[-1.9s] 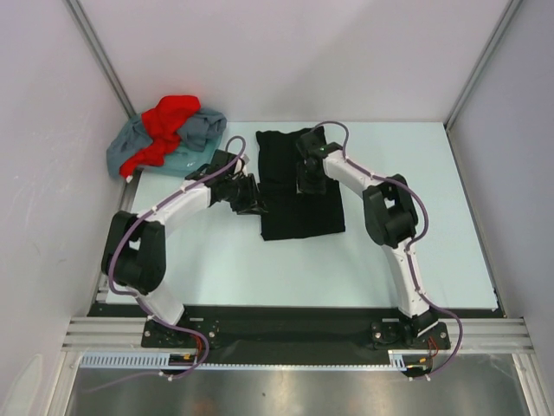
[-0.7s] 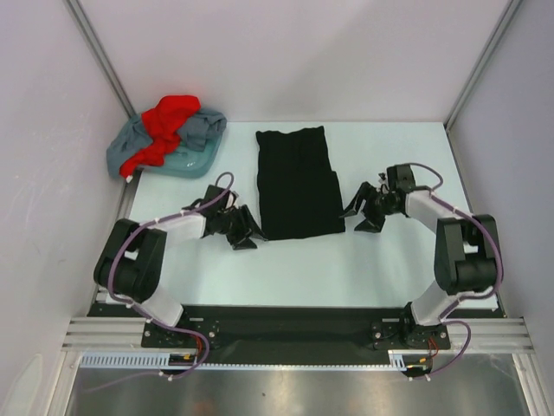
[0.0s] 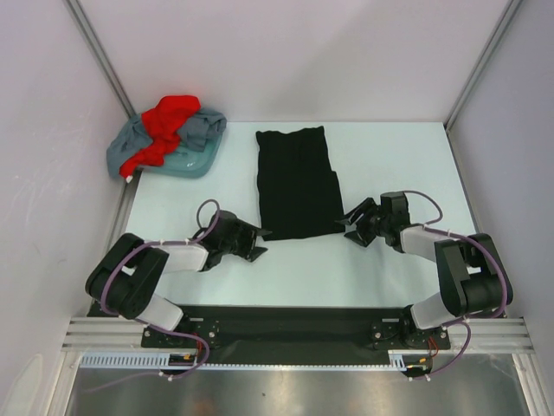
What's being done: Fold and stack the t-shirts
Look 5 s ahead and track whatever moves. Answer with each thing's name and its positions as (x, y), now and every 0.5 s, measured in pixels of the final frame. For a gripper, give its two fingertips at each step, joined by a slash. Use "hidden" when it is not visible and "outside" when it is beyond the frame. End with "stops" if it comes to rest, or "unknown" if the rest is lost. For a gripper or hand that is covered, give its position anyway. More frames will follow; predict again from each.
black t-shirt with blue star print: (299, 185) (299, 185) (298, 190) (296, 215) (295, 225) (295, 206) (297, 200) (299, 194) (300, 190) (299, 187) (297, 184)
robot's left gripper: (266, 247)/(270, 232) (268, 240)/(269, 230) (268, 237)/(268, 237) (257, 268)/(257, 268) (247, 270)/(247, 270) (256, 186)/(256, 186) (265, 163)/(265, 163) (271, 160)/(271, 160) (269, 156)/(269, 156) (261, 153)/(268, 148) (267, 142)/(272, 139)
robot's right gripper: (337, 220)/(345, 234) (337, 221)/(343, 232) (340, 230)/(340, 230) (337, 267)/(337, 267) (339, 264)/(339, 264) (335, 199)/(335, 199) (336, 174)/(336, 174) (339, 168)/(339, 168) (337, 168)/(337, 168) (334, 157)/(339, 163) (339, 145)/(345, 151)

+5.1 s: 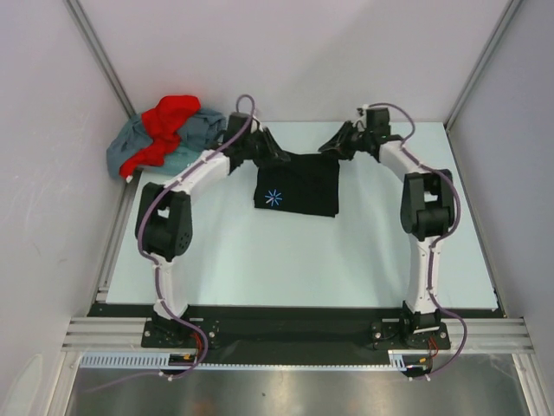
black t-shirt with blue star print: (297, 184) (297, 183) (297, 183) (297, 183) (297, 184) (297, 184) (297, 184) (297, 184) (297, 184) (303, 184) (349, 180)
robot's left gripper: (283, 159)/(287, 157) (260, 192)/(264, 190) (256, 177)/(264, 173) (274, 165)/(279, 159) (264, 167)/(270, 161) (272, 189)/(278, 185) (263, 203)/(269, 200) (247, 200)/(255, 196) (243, 218)/(251, 215) (244, 221)/(252, 217) (244, 226)/(251, 222)
robot's right gripper: (321, 150)/(323, 153) (322, 159)/(323, 161) (335, 145)/(337, 149) (305, 181)/(307, 184) (320, 206)/(321, 209) (322, 161)/(326, 168) (324, 152)/(328, 161) (336, 157)/(346, 168) (326, 173)/(333, 178) (334, 180)/(334, 180) (388, 183)/(388, 183)

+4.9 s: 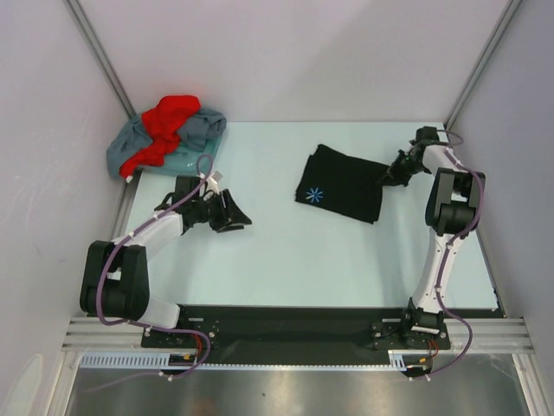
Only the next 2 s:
black t-shirt with blue star print: (342, 183) (394, 164) (408, 157) (416, 153) (418, 152)
robot's left gripper: (243, 226)/(250, 222) (245, 232)/(252, 228) (246, 236)/(253, 231) stops
robot's right gripper: (380, 184)/(380, 184) (427, 157)/(427, 157) (445, 145)/(445, 145) (447, 145)/(447, 145) (439, 136)/(459, 141)

